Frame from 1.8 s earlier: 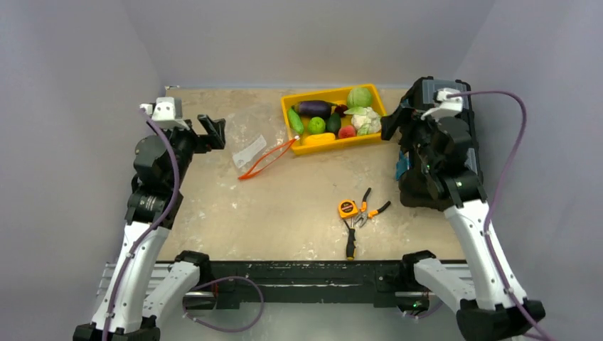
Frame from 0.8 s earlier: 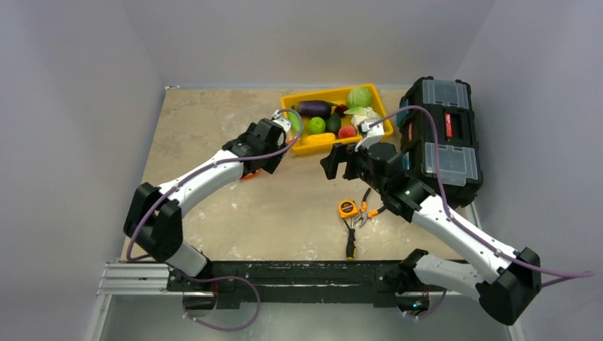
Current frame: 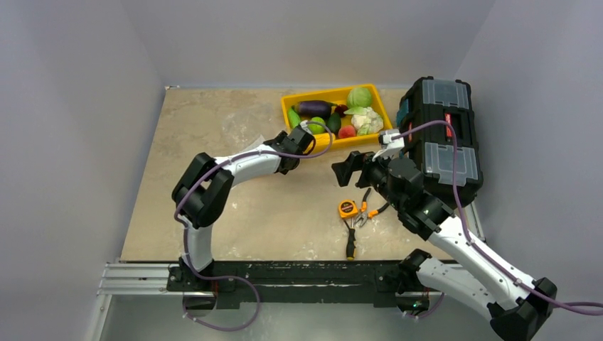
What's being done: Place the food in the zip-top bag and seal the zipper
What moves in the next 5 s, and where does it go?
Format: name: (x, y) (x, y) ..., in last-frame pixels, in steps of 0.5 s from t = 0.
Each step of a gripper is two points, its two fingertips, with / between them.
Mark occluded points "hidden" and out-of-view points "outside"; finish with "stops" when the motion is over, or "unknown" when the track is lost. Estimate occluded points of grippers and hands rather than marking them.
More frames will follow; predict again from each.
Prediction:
clear zip-top bag with orange zipper: (258, 140) (255, 144) (248, 174) (250, 185) (251, 186) (249, 187) (244, 190) (239, 186) (237, 182) (237, 185) (232, 186)
robot's left gripper: (264, 150)/(269, 155) (262, 150)/(263, 150) (257, 170)/(258, 171) (265, 183)/(266, 183) (265, 183)/(266, 183) (263, 182)/(264, 183) (246, 179)/(257, 184) (238, 183)/(239, 183) stops
robot's right gripper: (333, 164)/(359, 159) (331, 169)/(357, 165) (303, 175)/(320, 173) (268, 191)/(282, 188) (270, 185)/(282, 184) (278, 184)/(279, 184) (264, 189)/(265, 189) (265, 182)/(265, 181) (266, 177)/(267, 177) (261, 178)/(265, 177) (280, 150)/(298, 144)

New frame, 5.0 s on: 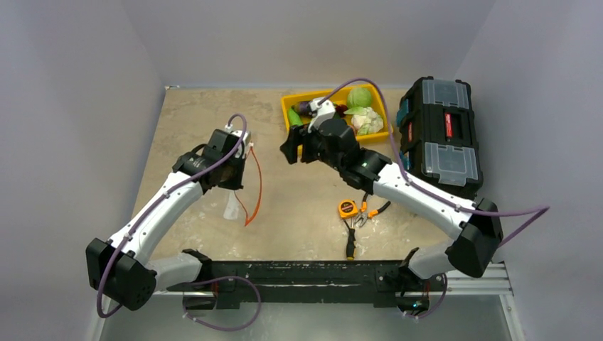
clear zip-top bag with orange zipper: (232, 187) (230, 187) (230, 187) (230, 187) (230, 187) (231, 189) (240, 187) (242, 187) (245, 187) (250, 187) (258, 188)
white cauliflower: (366, 121) (366, 121) (366, 121) (367, 120) (366, 115) hidden (310, 152) (289, 180) (278, 183) (271, 180) (270, 187)
robot's left gripper: (238, 184)/(239, 184) (236, 185)/(237, 186) (236, 185)/(237, 186) (236, 186)/(237, 186) (236, 186)/(237, 186) (238, 186)/(239, 186) (251, 188)/(252, 188) (253, 186)/(254, 186) stops
robot's right gripper: (283, 146)/(302, 140) (328, 117)/(353, 114) (346, 121)/(368, 116) (351, 121)/(369, 115) (359, 112)/(363, 111) (357, 90)/(359, 89) (319, 135)/(321, 135) (295, 172)/(296, 172) (284, 172)/(285, 173) (275, 175)/(277, 175) (275, 183)/(277, 182)

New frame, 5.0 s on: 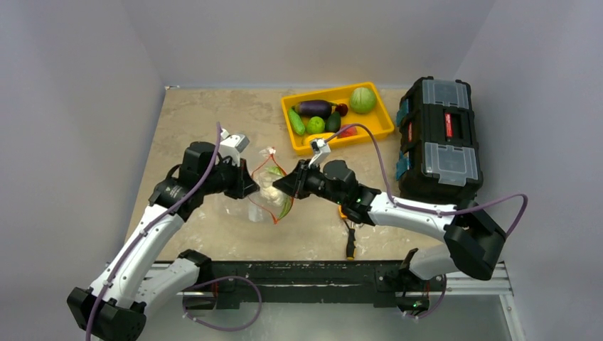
clear zip-top bag with orange zipper: (258, 188) (257, 192) (255, 195) (250, 202) (245, 204) stops
white cauliflower: (270, 187) (264, 190) (256, 192) (244, 213) (236, 220) stops
robot's left gripper: (258, 187)/(259, 187) (272, 196)/(273, 196) (263, 192)/(263, 193) (247, 196)/(248, 196) (240, 194)/(241, 194) stops
robot's right gripper: (275, 183)/(277, 183) (270, 180)/(273, 180) (254, 191)/(258, 191) (259, 197)/(272, 193) (277, 178)/(295, 173) (303, 135)/(323, 133) (306, 120)/(327, 109) (306, 120)/(321, 102) (306, 115)/(318, 100) (314, 104)/(316, 101) (313, 96)/(322, 88)

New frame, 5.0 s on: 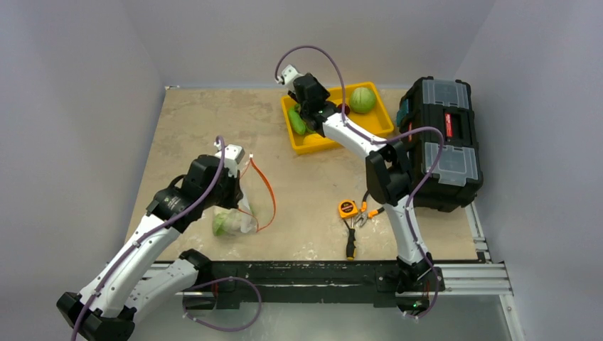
purple eggplant: hidden (315, 110) (315, 110) (316, 110) (318, 111) (320, 111) (330, 93) (304, 164) (277, 172) (260, 181) (252, 194)
dark green avocado: hidden (334, 123) (334, 123) (335, 124) hidden hidden (350, 121) stops
red peach: hidden (348, 131) (348, 131) hidden hidden hidden (368, 126) stops
robot's right gripper: (314, 95)/(322, 87) (308, 99)/(333, 94) (317, 96)/(335, 113) (315, 106)/(327, 125) (319, 100)/(329, 121) (321, 103)/(329, 117) (327, 75)/(340, 86) (295, 164)/(311, 160) (275, 174)/(289, 162) (240, 195)/(258, 181) (243, 197)/(260, 183)

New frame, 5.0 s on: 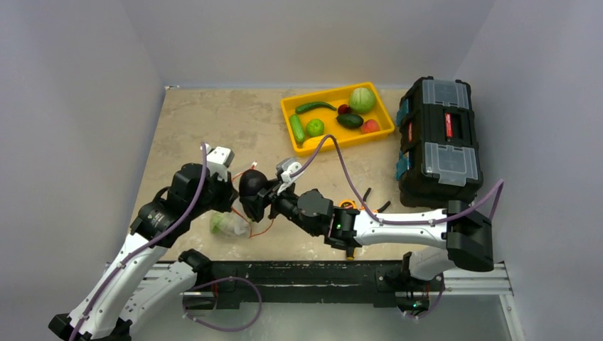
clear zip-top bag with orange zipper: (240, 204) (241, 206) (241, 206) (241, 206) (243, 199) (247, 198) (245, 200) (242, 206) (236, 219) (236, 213) (236, 211)
white cauliflower: (231, 220) (230, 220) (230, 220) (230, 220) (237, 208) (246, 206) (242, 213) (237, 220) (220, 236) (219, 232) (220, 230)
purple eggplant: (252, 194) (250, 213) (251, 217) (252, 217) (252, 212) (253, 214) (246, 220) (245, 225) (238, 234) (242, 231) (243, 230)
robot's left gripper: (237, 193)/(238, 193) (237, 193)/(238, 193) (237, 193)/(238, 193) (237, 193)/(238, 193) (234, 194)/(235, 195) (231, 203)/(232, 203) (231, 202)/(232, 202) (226, 203)/(227, 203) (224, 202)/(225, 202) (230, 193)/(231, 193) (231, 189)/(232, 190)
robot's right gripper: (243, 197)/(260, 183) (243, 205)/(267, 186) (250, 196)/(272, 180) (268, 206)/(276, 201) (265, 207)/(265, 206) (256, 184)/(257, 184) (256, 180)/(257, 179) (255, 192)/(256, 192) (248, 189)/(259, 182) (297, 129)/(322, 125) (306, 119)/(328, 117)

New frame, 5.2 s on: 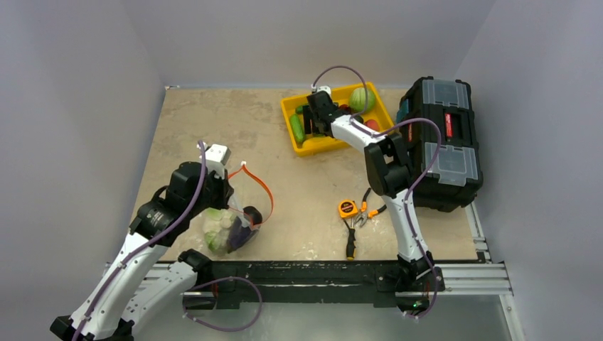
green apple: (315, 128) hidden hidden hidden (245, 189) (242, 186) (241, 185) (246, 193) (251, 202) (256, 210) (256, 209)
robot's right gripper: (311, 129)/(330, 126) (314, 123)/(329, 120) (298, 164)/(312, 159) (277, 190)/(290, 182) (238, 195)/(250, 185) (234, 193)/(247, 184) (230, 193)/(245, 183) (228, 191)/(246, 179) (241, 190)/(253, 181) (251, 209)/(269, 195) (256, 217)/(272, 200)

